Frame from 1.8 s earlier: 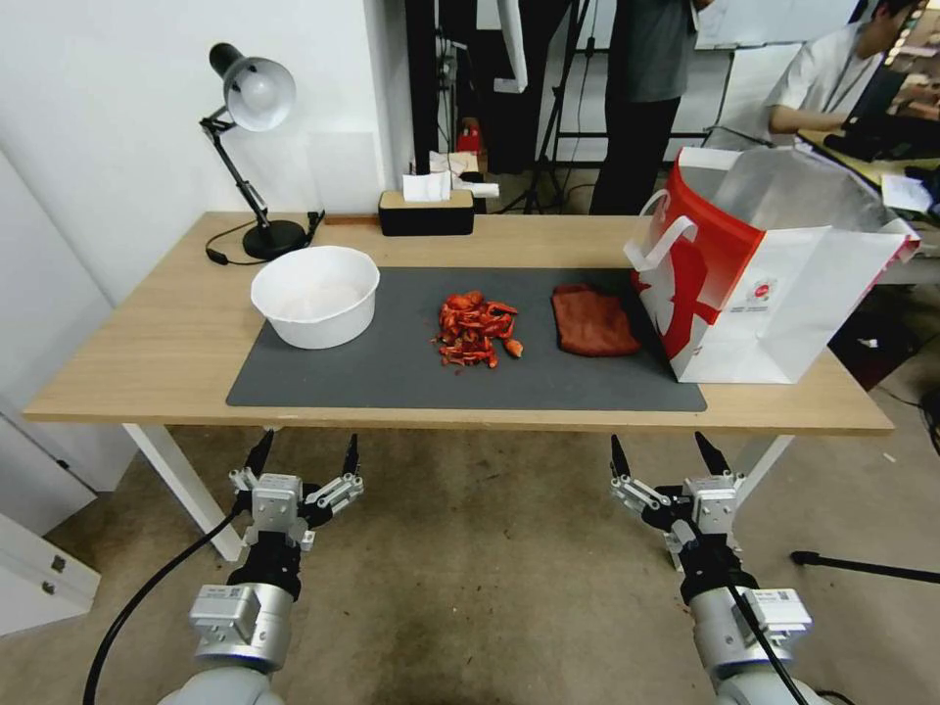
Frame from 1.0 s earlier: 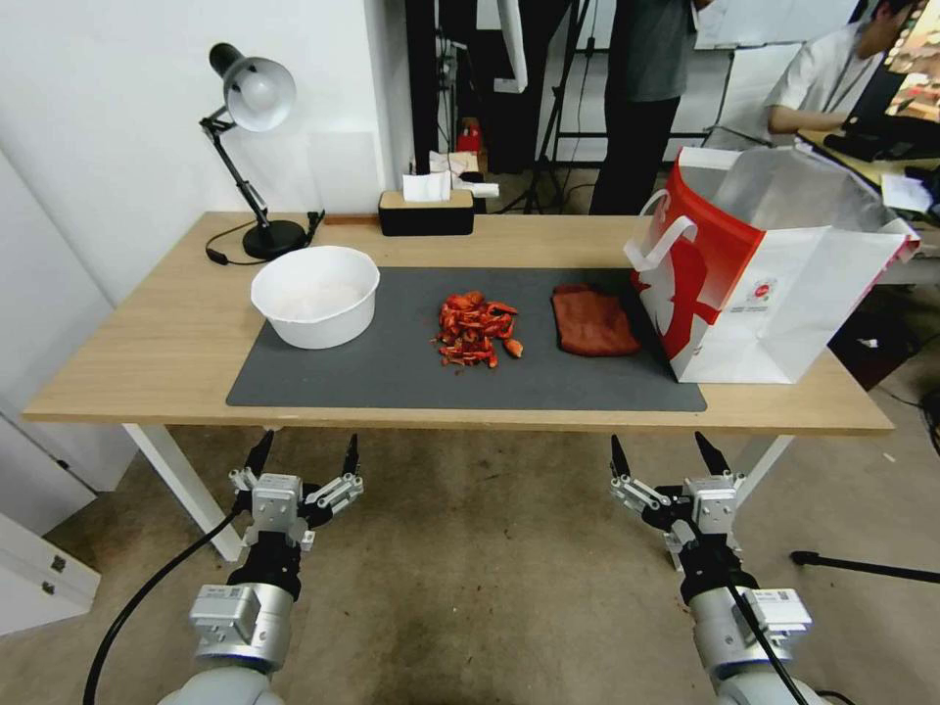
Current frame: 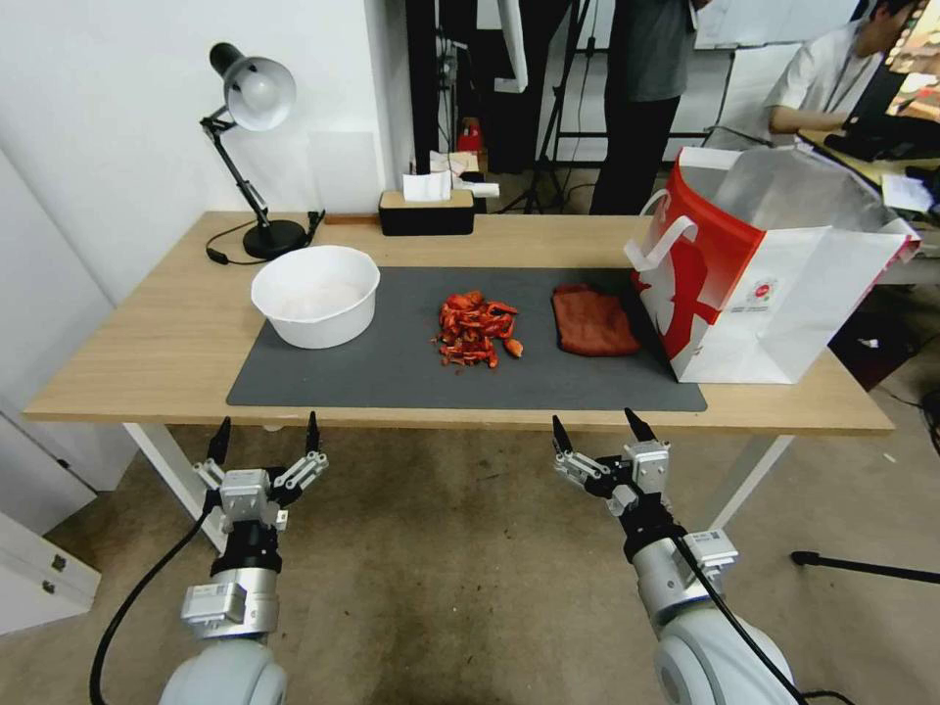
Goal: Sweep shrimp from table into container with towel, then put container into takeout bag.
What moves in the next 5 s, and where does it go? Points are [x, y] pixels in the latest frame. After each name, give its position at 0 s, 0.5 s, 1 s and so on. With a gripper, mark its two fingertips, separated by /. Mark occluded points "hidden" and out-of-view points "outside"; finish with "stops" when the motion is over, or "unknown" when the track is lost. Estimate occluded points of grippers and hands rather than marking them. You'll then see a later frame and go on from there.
white plastic container: [316, 297] [316, 297] [316, 297] [316, 297] [316, 297] [316, 297] [316, 297] [350, 295] [380, 325] [395, 392] [387, 489]
robot's left gripper: [231, 420]/[312, 415] [262, 275]/[326, 308] [318, 294]/[336, 355] [324, 290]/[322, 349] [309, 298]/[292, 350] [324, 313]/[307, 348] [314, 334]/[310, 342] [320, 336]/[320, 336] [342, 380]/[341, 380] [343, 440]/[343, 440] [317, 519]/[317, 519]
robot's right gripper: [627, 411]/[557, 418] [633, 411]/[562, 419] [657, 422]/[581, 425] [673, 429]/[596, 430] [674, 435]/[598, 434] [681, 431]/[605, 429] [684, 431]/[608, 427] [683, 434]/[605, 431] [678, 429]/[601, 429] [671, 432]/[594, 432] [664, 436]/[589, 437]

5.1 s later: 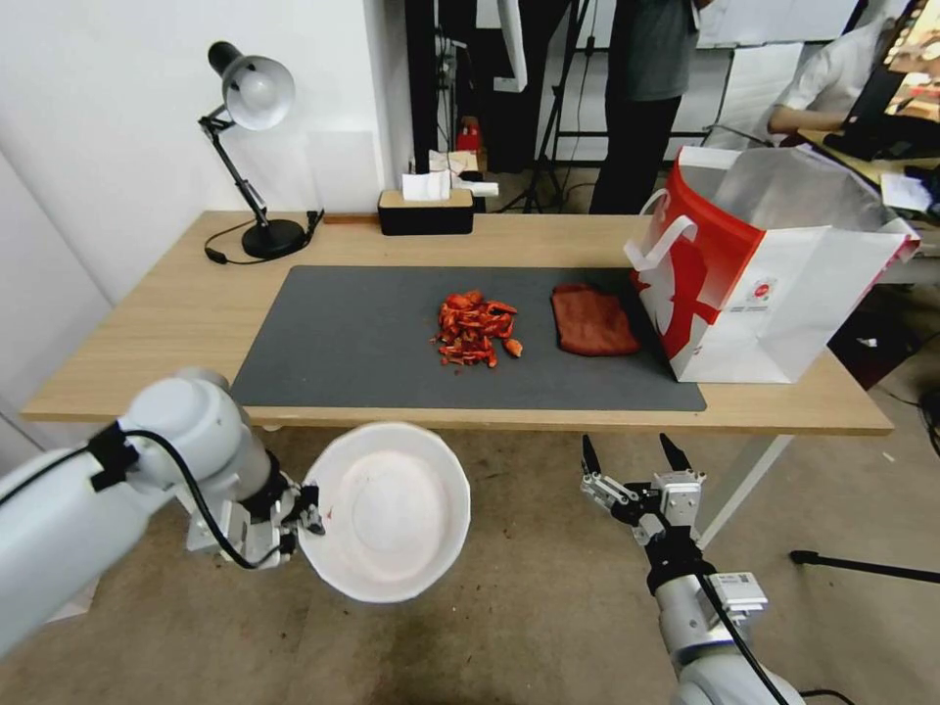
white plastic container: [383, 511] [392, 529] [414, 493] [433, 465] [430, 466] [430, 466] [430, 471] [429, 476] [425, 483] stops
reddish-brown towel: [593, 322] [593, 322] [593, 322] [593, 322] [593, 322] [593, 322] [593, 322] [593, 322] [586, 313] [566, 289] [536, 273]
robot's left gripper: [320, 529]/[319, 529] [332, 554]/[331, 554] [365, 517]/[364, 517] [389, 497]/[389, 498] [380, 501]/[380, 501] [383, 500]/[383, 500] [377, 509]/[377, 509] stops
robot's right gripper: [662, 436]/[587, 438] [665, 440]/[590, 440] [674, 438]/[598, 438] [661, 415]/[586, 416] [632, 328]/[569, 332] [627, 308]/[567, 309] [631, 308]/[573, 308] [626, 324]/[572, 322] [604, 322]/[579, 321] [577, 295]/[572, 296] [552, 278]/[549, 280]

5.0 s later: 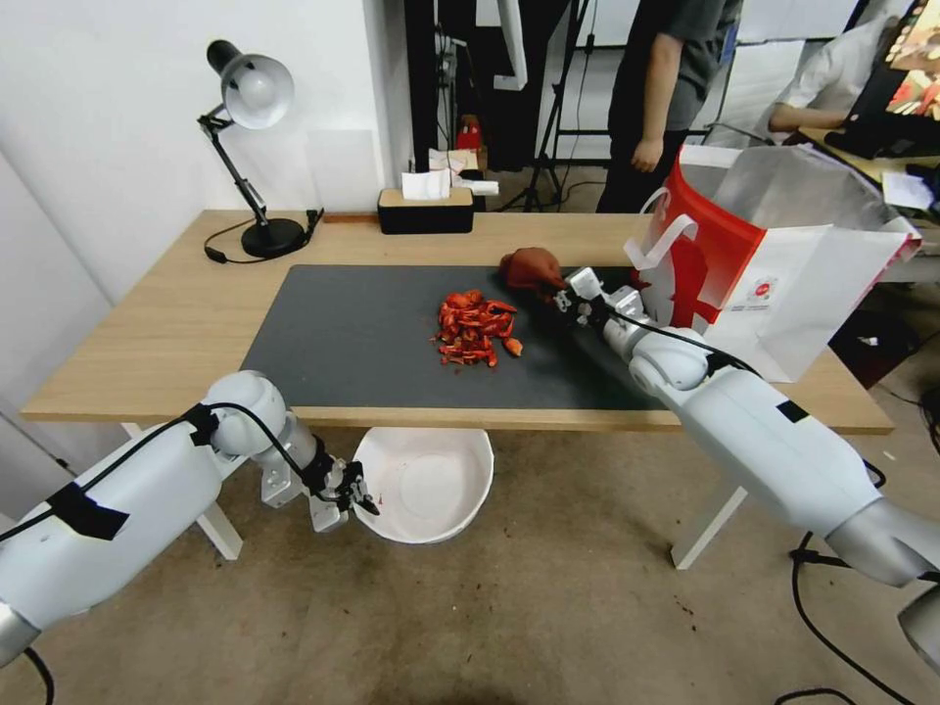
white plastic container: [421, 479] [442, 480] [456, 480] [461, 478] [466, 476] [470, 475] [464, 464] [459, 458] stops
reddish-brown towel: [536, 273] [525, 286] [518, 298] [516, 309] [514, 319] [513, 327] [507, 335] [502, 343] [499, 352] [495, 364] [490, 372]
pile of red shrimp: [476, 328] [476, 328] [474, 329] [471, 332] [468, 336] [466, 338] [461, 340] [456, 344] [452, 347] [446, 353] [442, 356]
robot's left gripper: [374, 510]/[374, 511] [392, 500]/[392, 500] [408, 502]/[408, 502] [412, 500]/[412, 500] [415, 504]/[415, 504] [418, 503]/[418, 503] [410, 485]/[409, 485] [405, 483]/[405, 483] stops
robot's right gripper: [552, 278]/[549, 280] [539, 292]/[536, 295] [537, 310]/[534, 313] [531, 328]/[528, 332] [531, 342]/[529, 345] [529, 351]/[526, 354] [524, 359]/[521, 363] [519, 367]/[516, 370] [516, 377]/[513, 380] [514, 389]/[511, 393] [507, 396]/[504, 400]

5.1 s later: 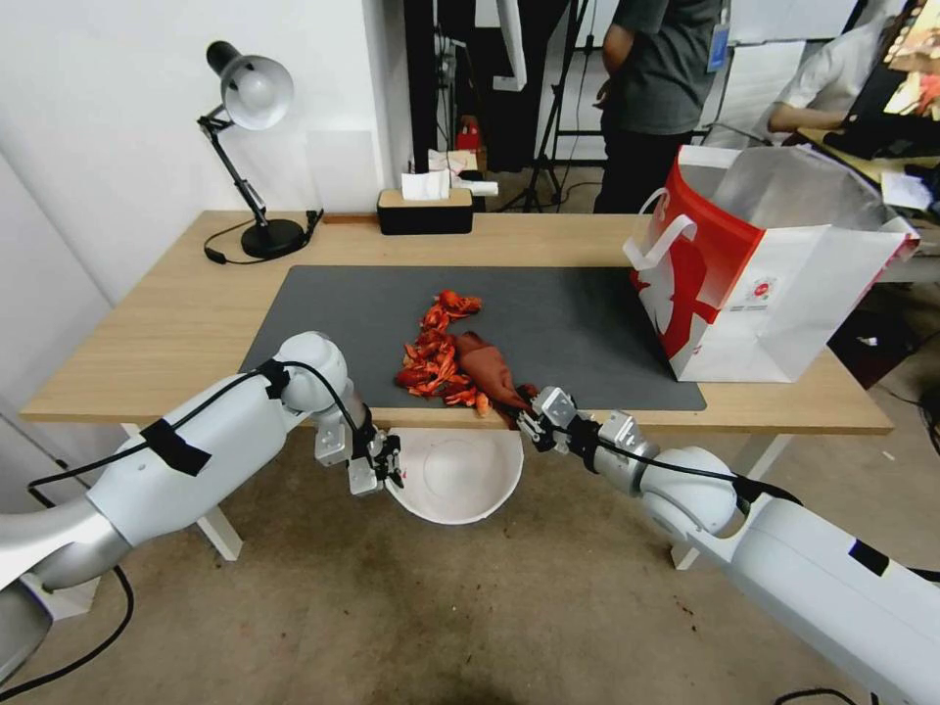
white plastic container: [454, 458] [452, 457] [449, 455] [446, 459] [444, 461] [444, 462] [445, 463] [444, 463] [439, 463] [429, 463] [424, 464]
reddish-brown towel: [489, 373] [482, 383] [472, 395] [466, 406] [461, 417] [458, 426] [455, 436] [444, 440] [451, 392] [490, 311] [506, 266]
pile of red shrimp: [441, 357] [435, 361] [430, 366] [427, 370] [424, 373] stops
robot's left gripper: [399, 483]/[399, 483] [398, 481]/[397, 481] [396, 479]/[395, 479] [392, 482]/[391, 482] [392, 485]/[392, 485] [393, 484]/[393, 484] [392, 486]/[391, 486] [391, 487]/[390, 488] [386, 489]/[386, 489] [376, 490]/[375, 490] [371, 493]/[371, 493]
robot's right gripper: [506, 399]/[503, 402] [500, 410]/[497, 414] [491, 423]/[487, 427] [486, 429]/[482, 434] [480, 440]/[477, 444] [474, 447]/[471, 452] [472, 463]/[469, 468] [466, 457]/[463, 462] [475, 404]/[472, 409] [521, 302]/[517, 305] [529, 262]/[525, 265]

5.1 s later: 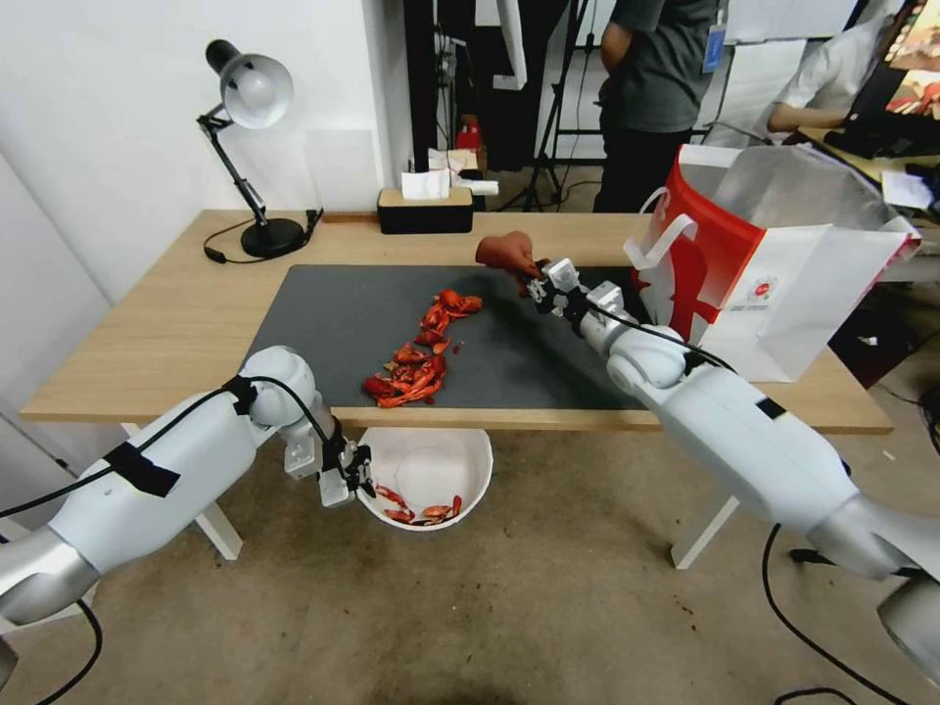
white plastic container: [423, 464] [425, 467] [419, 469] [418, 468] [421, 468] [425, 468] [418, 464] [403, 461] [394, 458] [399, 463] [405, 467]
reddish-brown towel: [510, 257] [495, 273] [469, 287] [453, 301] [445, 314] [436, 328] [431, 339] [433, 345] [432, 350] [427, 354] [421, 359]
pile of red shrimp: [420, 374] [420, 374] [419, 376] [417, 380] [414, 385] [410, 390] [406, 395] [403, 399] [400, 402] [398, 411] [396, 422]
robot's left gripper: [371, 493]/[371, 493] [372, 495]/[372, 495] [371, 500]/[371, 500] [369, 497]/[369, 498] [368, 497]/[368, 498] [374, 497]/[374, 497] [367, 493]/[367, 493] [351, 491]/[350, 491] [340, 482]/[339, 483] [340, 488]/[340, 489] [350, 493]/[350, 493]
robot's right gripper: [526, 264]/[522, 266] [511, 275]/[508, 278] [477, 299]/[475, 302] [472, 311]/[470, 314] [465, 324]/[463, 328] [460, 344]/[459, 348] [454, 356]/[453, 360] [457, 361]/[456, 365] [456, 366]/[455, 370] [449, 372]/[448, 377] [448, 376]/[446, 381]

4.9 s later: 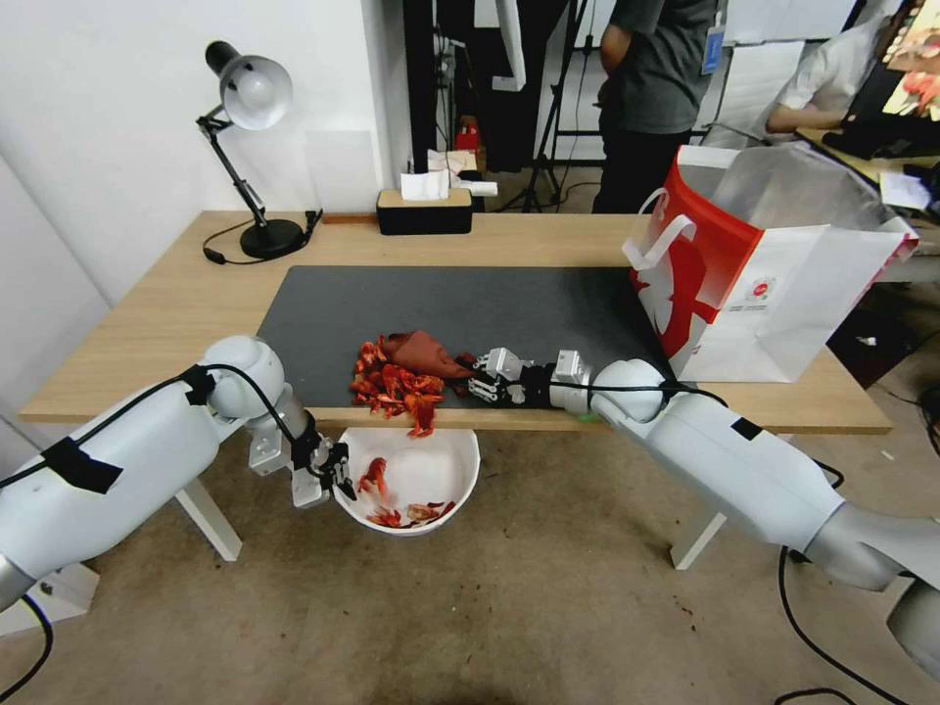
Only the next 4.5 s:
white plastic container: [407, 469] [399, 461] [401, 461] [398, 461] [399, 464] [399, 465] [394, 467] [388, 464] [380, 463] [375, 461]
reddish-brown towel: [421, 357] [421, 369] [411, 386] [404, 402] [404, 405] [408, 376] [408, 286] [429, 286] [398, 305] [366, 332]
pile of red shrimp: [397, 420] [395, 432] [392, 444] [391, 456] [391, 467] [390, 468] [385, 470] [382, 469] [376, 467] [371, 468]
robot's left gripper: [351, 494]/[351, 494] [346, 488]/[346, 488] [346, 487]/[346, 487] [345, 486]/[345, 487] [345, 491]/[345, 491] [345, 493]/[345, 493] [340, 494]/[339, 494] [334, 492]/[334, 492] [328, 492]/[328, 493] [323, 491]/[323, 491]
robot's right gripper: [448, 374]/[447, 378] [447, 385]/[446, 389] [439, 403]/[438, 408] [430, 417]/[429, 422] [432, 417]/[431, 423] [427, 376]/[426, 381] [427, 295]/[423, 297] [445, 295]/[441, 297] [410, 322]/[408, 325] [384, 348]/[383, 351]

